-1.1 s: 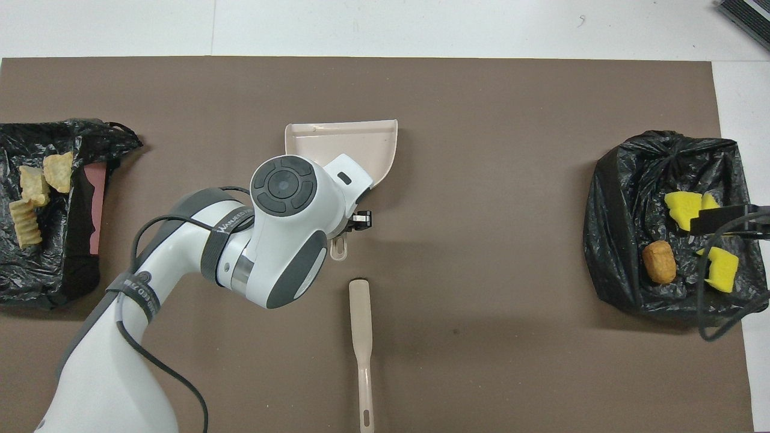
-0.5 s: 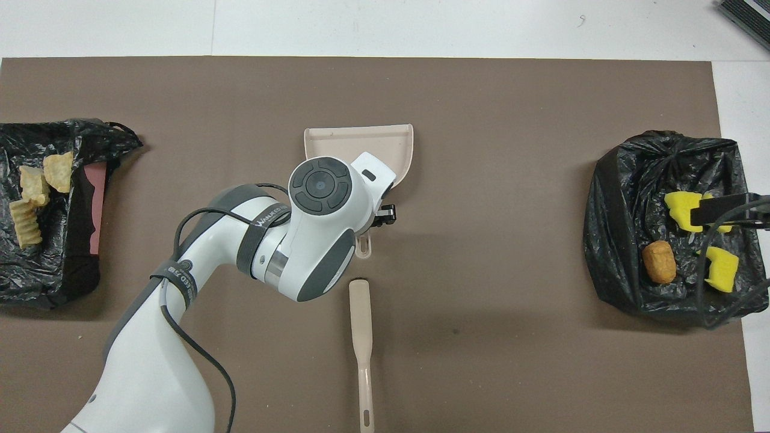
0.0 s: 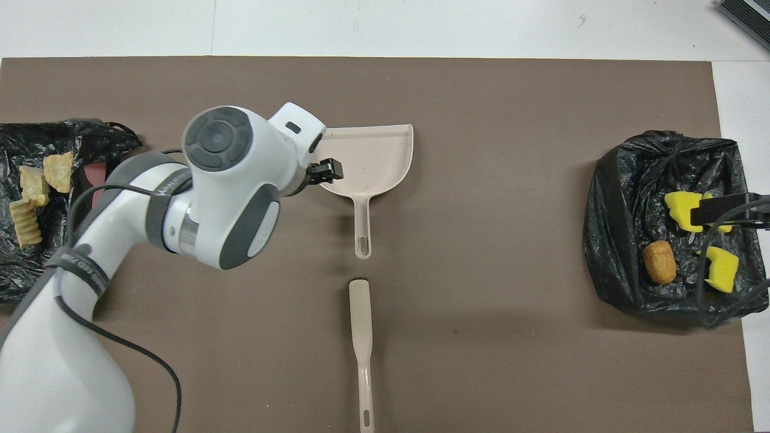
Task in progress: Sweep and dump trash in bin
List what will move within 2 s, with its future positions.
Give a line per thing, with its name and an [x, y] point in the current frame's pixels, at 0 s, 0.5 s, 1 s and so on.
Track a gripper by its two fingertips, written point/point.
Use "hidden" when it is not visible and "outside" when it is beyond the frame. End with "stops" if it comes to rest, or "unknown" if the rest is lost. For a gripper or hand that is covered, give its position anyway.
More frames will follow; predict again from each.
robot's left gripper: [325, 175]/[279, 184] [243, 142]/[193, 152] [168, 148]/[114, 147] [126, 162]/[66, 163] [102, 187]/[37, 185]

